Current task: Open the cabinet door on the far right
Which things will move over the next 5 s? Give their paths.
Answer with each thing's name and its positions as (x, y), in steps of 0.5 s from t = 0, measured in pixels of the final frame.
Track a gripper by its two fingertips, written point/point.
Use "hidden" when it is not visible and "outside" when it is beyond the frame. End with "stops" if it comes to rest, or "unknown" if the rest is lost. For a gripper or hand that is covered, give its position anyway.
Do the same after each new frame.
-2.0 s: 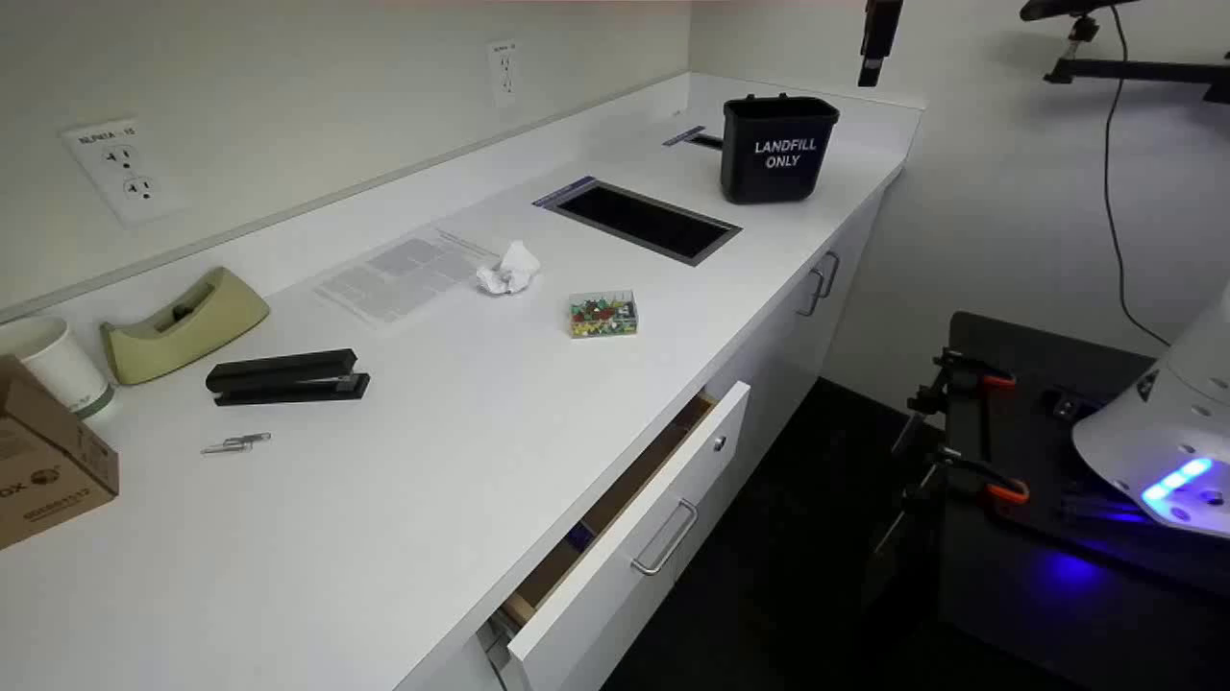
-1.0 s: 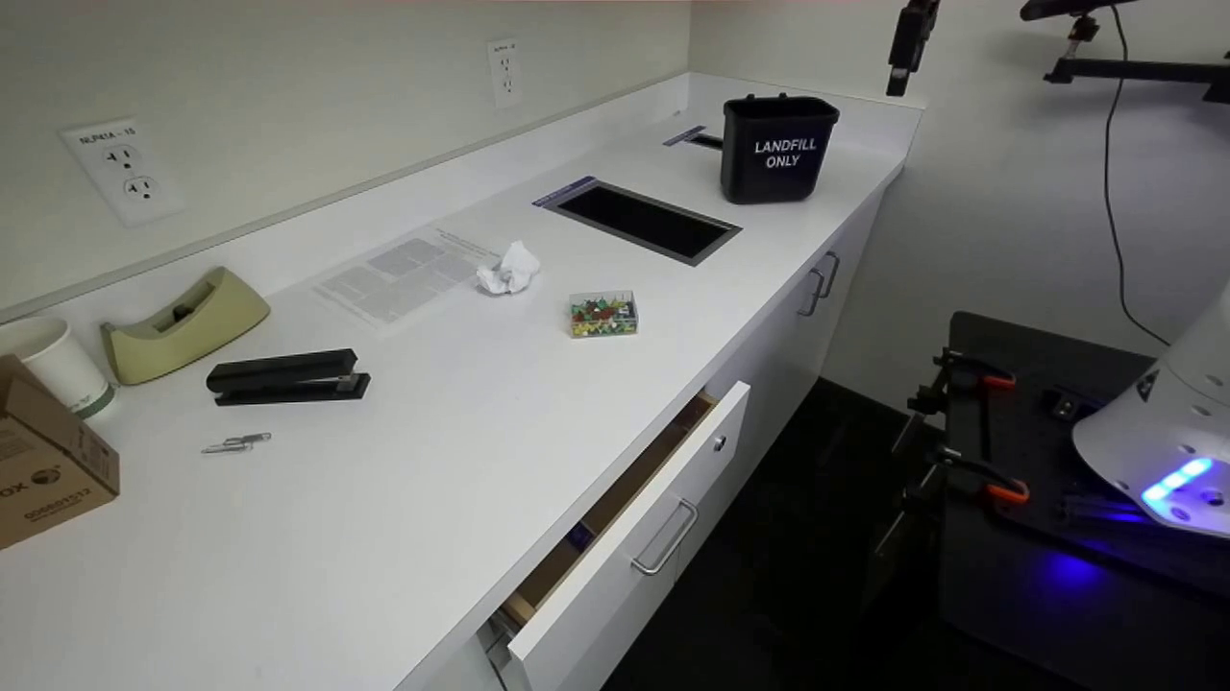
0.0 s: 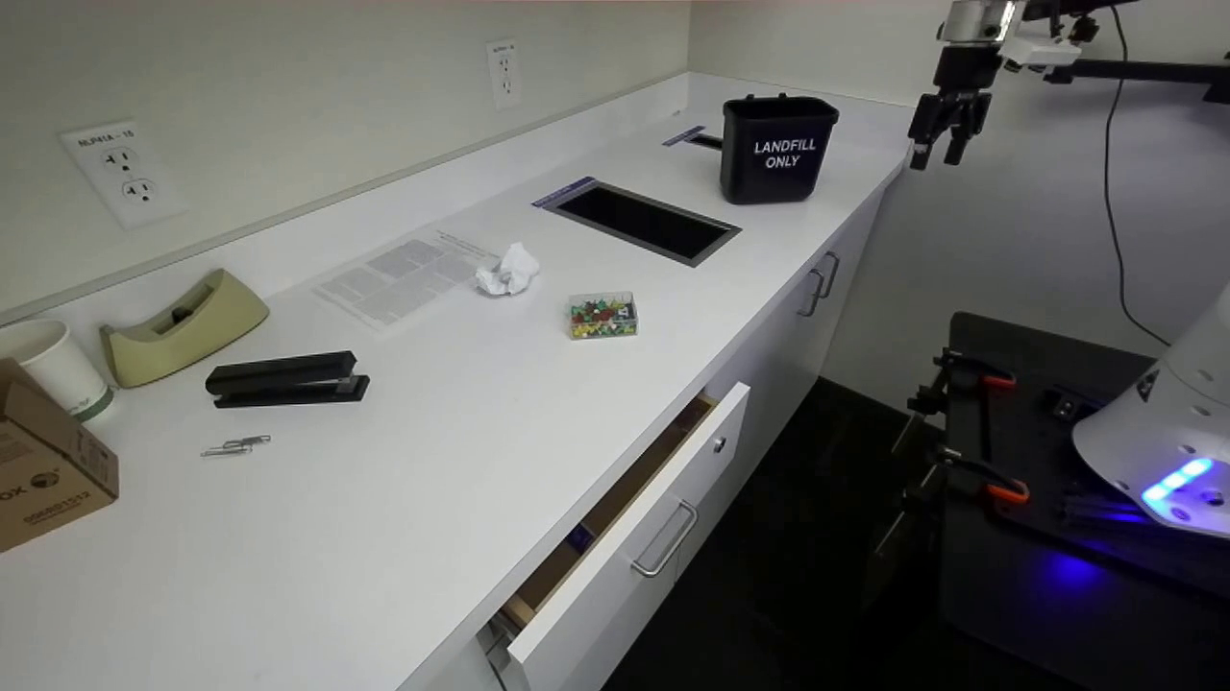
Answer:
gripper: (947, 163)/(917, 168) (965, 182)/(928, 179) (980, 237)/(941, 217) (946, 271)/(911, 240) (946, 270)/(911, 239) (946, 270)/(913, 236) (907, 284)/(883, 250) (894, 287)/(871, 252) (889, 294)/(867, 262) (873, 294)/(855, 262) (871, 293)/(853, 262)

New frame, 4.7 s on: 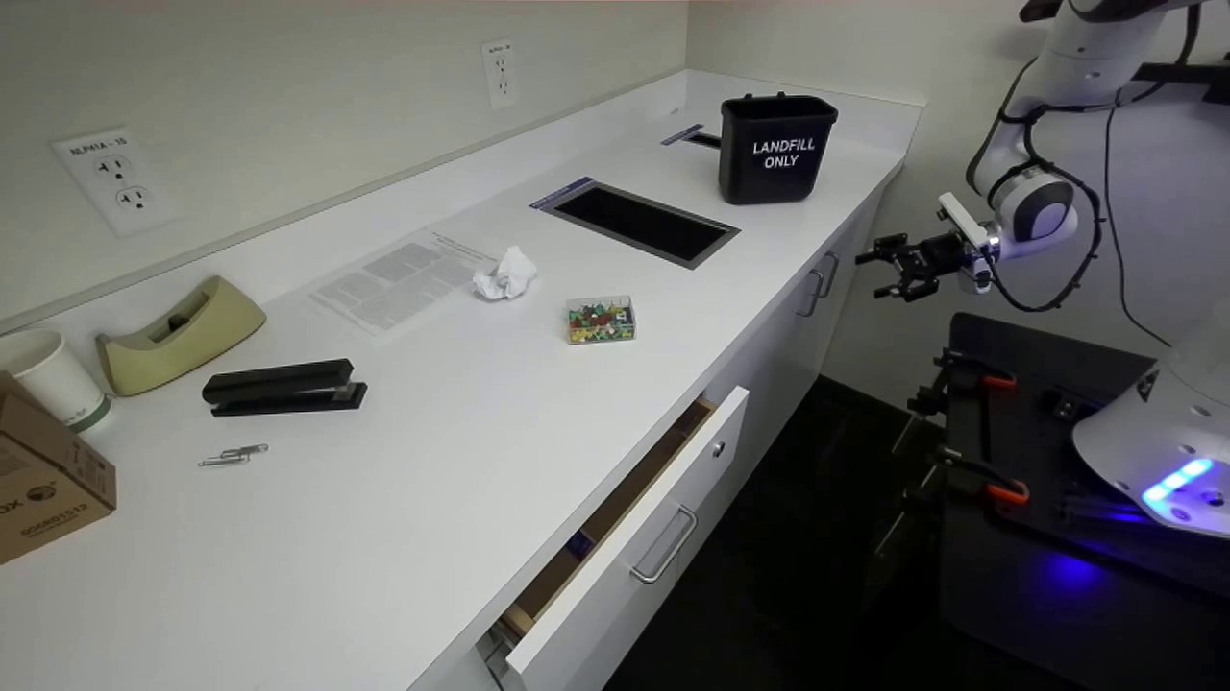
white cabinet door with metal handle: (823, 319) (823, 319) (823, 319) (823, 319) (824, 320) (829, 323) (848, 328) (872, 331) (889, 329) (905, 327) (911, 326)
gripper: (874, 295)/(857, 263) (866, 289)/(849, 260) (853, 281)/(838, 256) (837, 280)/(827, 262) (826, 273)/(824, 269) (835, 274)/(834, 271) (881, 284)/(879, 281) (947, 289)/(946, 287) (1008, 282)/(1007, 279) (1015, 281)/(1013, 279) (1020, 274)/(1004, 261)

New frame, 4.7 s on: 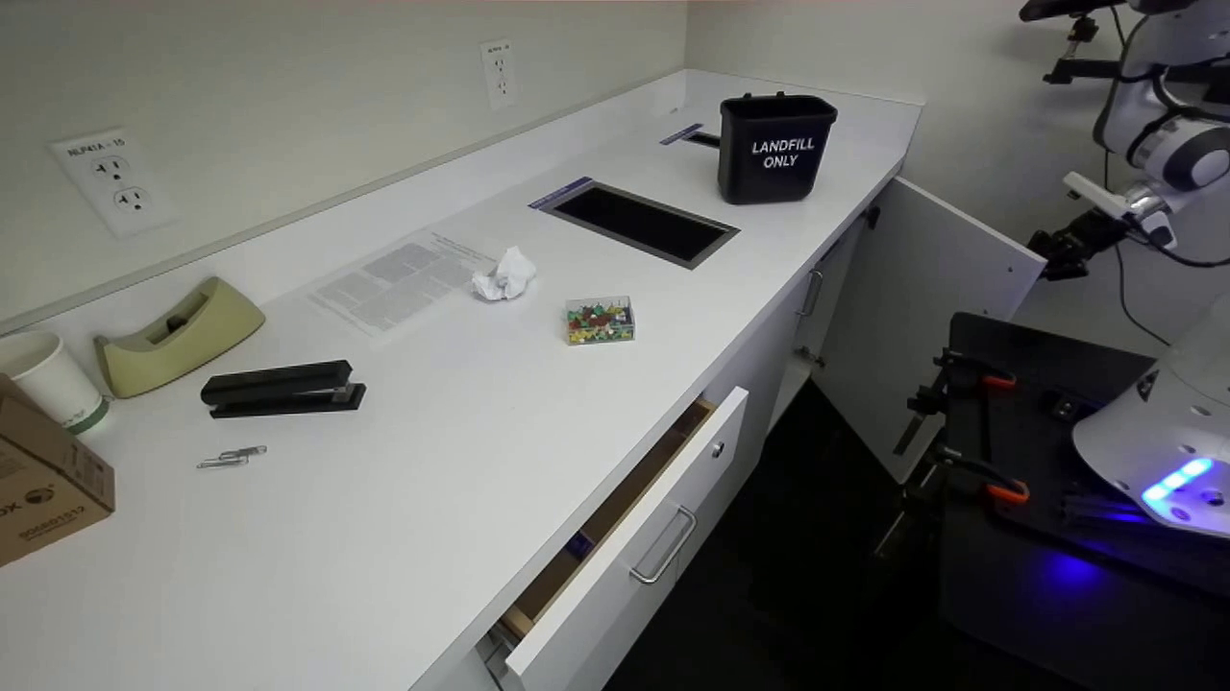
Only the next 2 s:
gripper: (1013, 283)/(1011, 280) (1029, 262)/(1006, 243) (1079, 221)/(1040, 192) (1111, 202)/(1064, 170) (1117, 171)/(1068, 134)

